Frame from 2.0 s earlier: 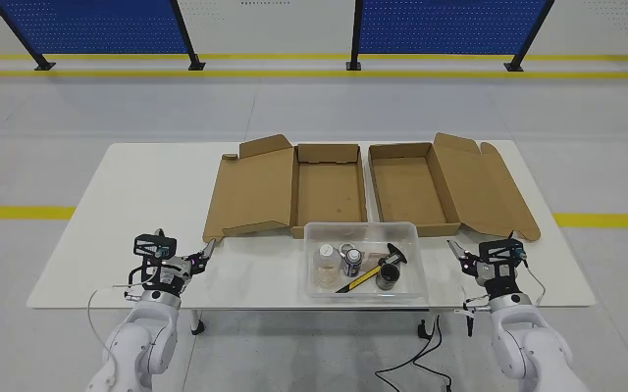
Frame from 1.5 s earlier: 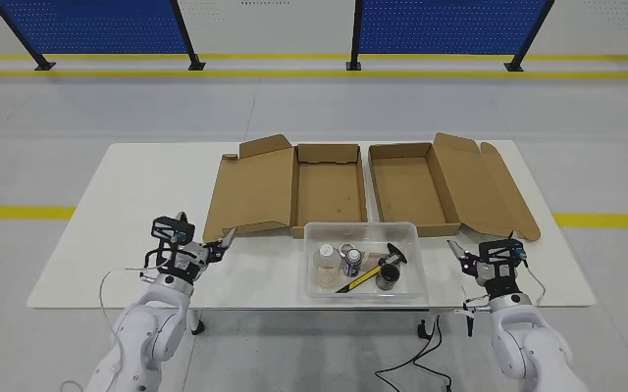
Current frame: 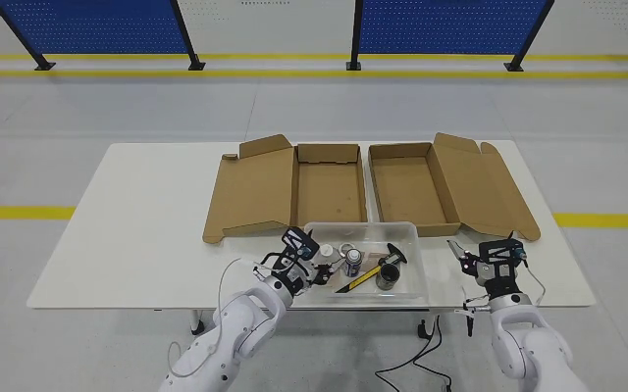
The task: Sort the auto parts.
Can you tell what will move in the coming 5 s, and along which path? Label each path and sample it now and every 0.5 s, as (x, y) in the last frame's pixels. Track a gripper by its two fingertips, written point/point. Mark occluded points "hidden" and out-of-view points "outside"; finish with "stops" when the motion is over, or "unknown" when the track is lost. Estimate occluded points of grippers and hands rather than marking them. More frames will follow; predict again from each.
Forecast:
clear plastic bottle with white cap: (327, 266) (326, 258) (326, 251) (328, 252) (333, 266) (338, 257) (339, 222) (339, 190) (335, 186) (327, 191) hidden
robot's left gripper: (307, 229)/(347, 263) (322, 234)/(337, 247) (322, 226)/(334, 235) (328, 203)/(341, 214) (337, 227)/(349, 242) (341, 220)/(353, 235) (348, 184)/(361, 196) (342, 156)/(355, 165) (344, 155)/(356, 162) (333, 159)/(343, 167) (319, 159)/(345, 177)

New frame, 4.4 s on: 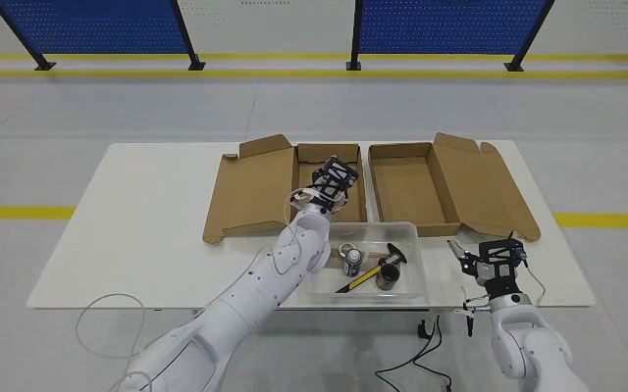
small dark bottle with silver top: (352, 263) (352, 263) (352, 263) (352, 263) (352, 263) (352, 263) (353, 263) (353, 258) (353, 254) (352, 249) (346, 245)
robot's left gripper: (333, 158)/(344, 165) (323, 161)/(341, 173) (326, 146)/(372, 176) (349, 181)/(388, 226) (340, 224)/(374, 272) (339, 237)/(372, 270) (348, 249)/(367, 268) (351, 250)/(366, 267) (351, 246)/(367, 262) (348, 233)/(366, 251) (335, 240)/(351, 263)

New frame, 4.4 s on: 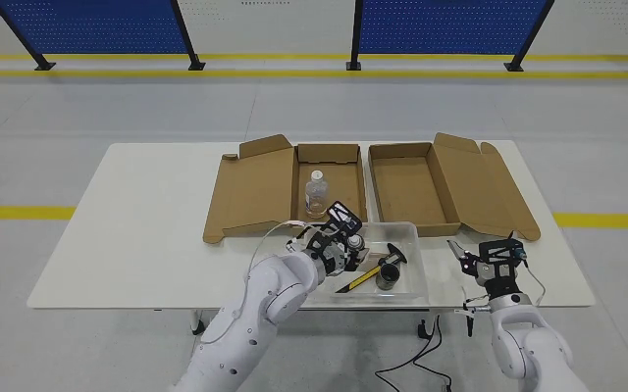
small dark bottle with silver top: (353, 250) (347, 246) (341, 241) (336, 237) (326, 209) (317, 207) hidden hidden hidden hidden hidden
robot's left gripper: (350, 233)/(368, 250) (337, 238)/(352, 260) (335, 242)/(351, 264) (334, 221)/(351, 241) (320, 192)/(340, 207) (312, 188)/(330, 201) (303, 189)/(321, 200) (300, 191)/(318, 201) (298, 193)/(316, 203) (298, 191)/(320, 203) (313, 187)/(337, 200)

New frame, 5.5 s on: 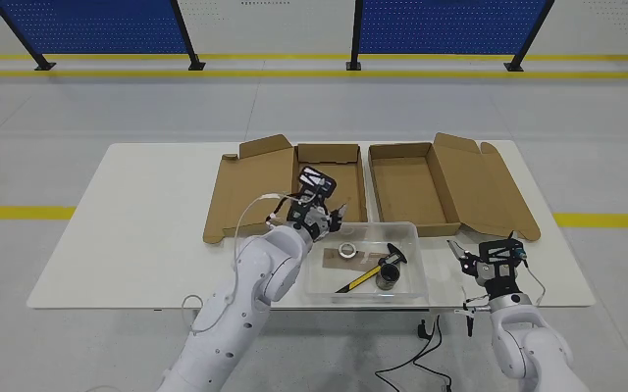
robot's left gripper: (322, 192)/(348, 207) (292, 193)/(323, 211) (230, 193)/(286, 215) stops
robot's right gripper: (448, 239)/(512, 232) (448, 239)/(512, 232) (448, 239)/(512, 232) (427, 219)/(487, 206) (388, 214)/(436, 189) (383, 262)/(422, 225) (382, 268)/(421, 229) (399, 254)/(446, 222) (405, 263)/(432, 242) (391, 273)/(406, 258) (385, 272)/(399, 259)

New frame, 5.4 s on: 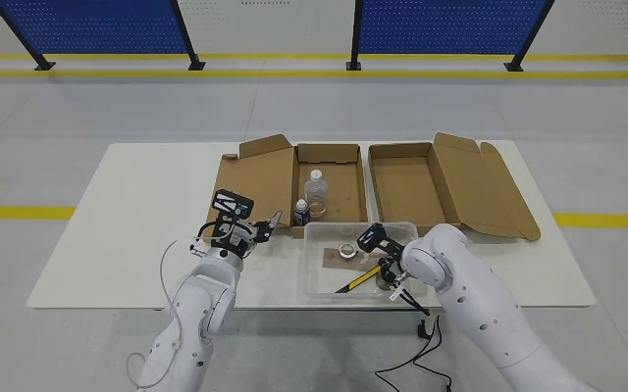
hollow metal cylinder: (388, 276) (384, 269) (367, 256) (371, 258) (375, 261) (376, 247) (373, 204) (373, 178) (366, 190) (364, 198) (364, 198)
robot's right gripper: (386, 274)/(395, 265) (386, 264)/(389, 261) (369, 253)/(372, 251) (368, 261)/(369, 260) (376, 257)/(377, 256) (376, 251)/(377, 250) (376, 194)/(379, 194) (381, 173)/(385, 172) (368, 189)/(372, 187) stops

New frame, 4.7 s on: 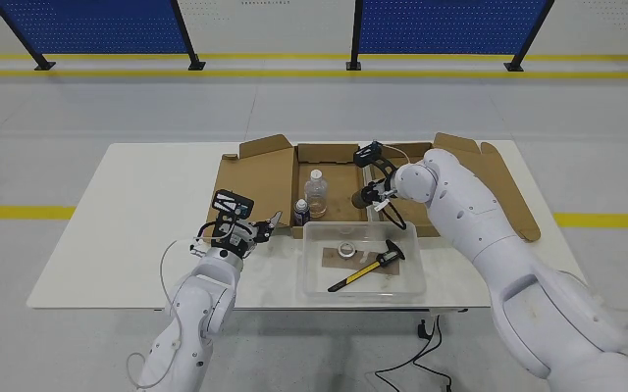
hollow metal cylinder: (364, 198) (364, 198) (364, 198) (359, 203) (352, 209) (352, 212) (352, 214) (352, 215) (352, 215) hidden hidden
robot's right gripper: (368, 193)/(371, 192) (368, 193)/(371, 192) (368, 193)/(371, 192) (364, 195)/(365, 194) (356, 203)/(357, 202) (359, 207)/(360, 207) (353, 210)/(365, 203) (353, 191)/(368, 179) (356, 214)/(373, 200) (368, 247)/(385, 233) (356, 248)/(371, 235)

